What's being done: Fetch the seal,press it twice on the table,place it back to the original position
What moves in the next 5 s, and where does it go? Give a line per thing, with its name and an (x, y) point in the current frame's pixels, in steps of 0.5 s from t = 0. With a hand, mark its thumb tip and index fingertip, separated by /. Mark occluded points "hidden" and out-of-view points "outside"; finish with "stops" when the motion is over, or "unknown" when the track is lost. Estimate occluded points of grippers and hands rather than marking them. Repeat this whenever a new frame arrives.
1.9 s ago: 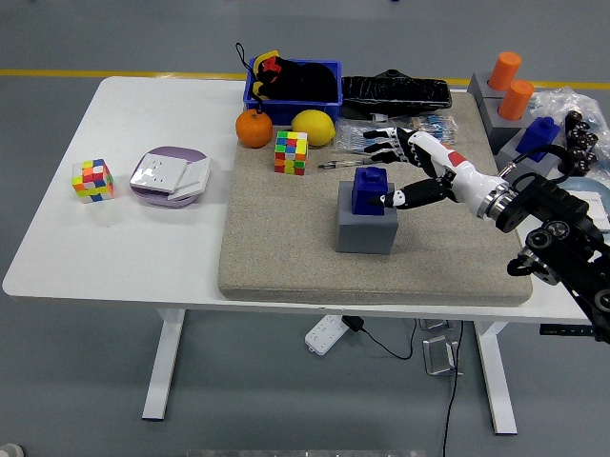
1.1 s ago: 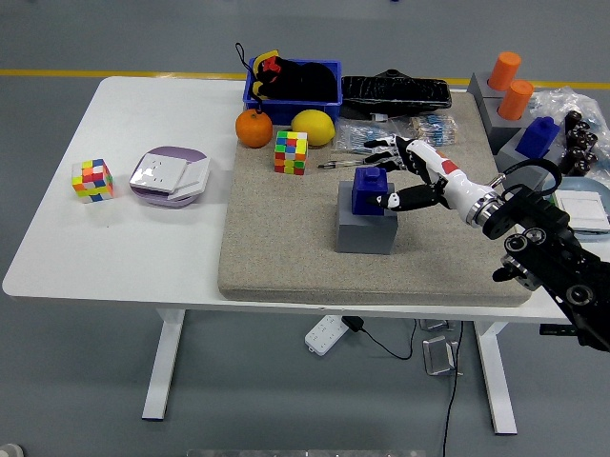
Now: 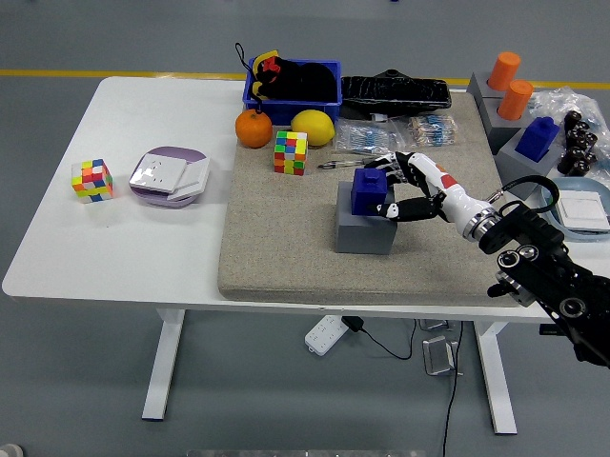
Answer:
blue square seal: (369, 193) (367, 183) (399, 157) (435, 189) (447, 212) (434, 199) (391, 182) (362, 185) (359, 181) (363, 185) (367, 189)
black and white robot hand: (369, 208)/(364, 166) (368, 196)/(363, 154) (406, 173)/(396, 129) (439, 203)/(433, 162) (450, 226)/(448, 187) (437, 215)/(436, 174) (394, 199)/(391, 155) (367, 200)/(359, 157) (364, 196)/(354, 155) (367, 198)/(358, 158) (373, 202)/(363, 161)

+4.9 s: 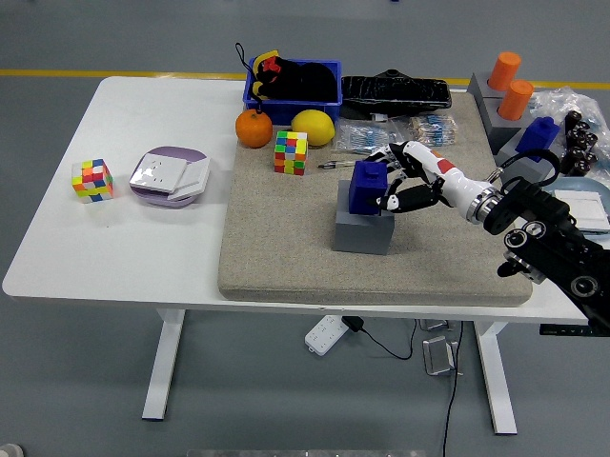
black and white robot hand: (373, 202)/(363, 161) (375, 202)/(364, 161) (375, 204)/(364, 164) (373, 208)/(362, 169) (367, 213)/(356, 169) (363, 216)/(352, 168) (368, 207)/(359, 154) (411, 199)/(407, 143) (490, 192)/(499, 138) (561, 179)/(571, 125) (585, 162)/(602, 113)

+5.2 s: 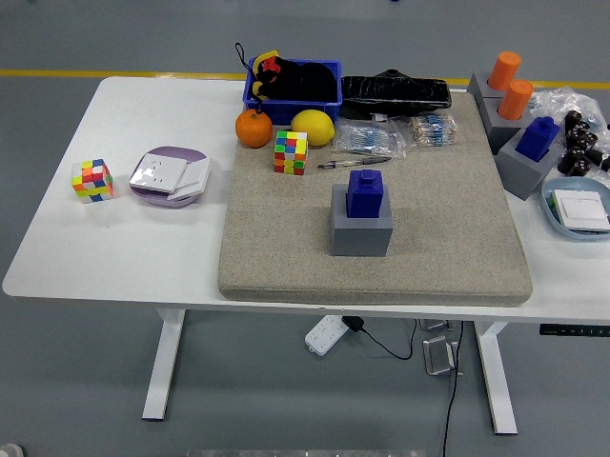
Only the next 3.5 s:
black and white robot hand: (586, 154)/(608, 110) (592, 166)/(597, 121) (589, 164)/(594, 121) stops

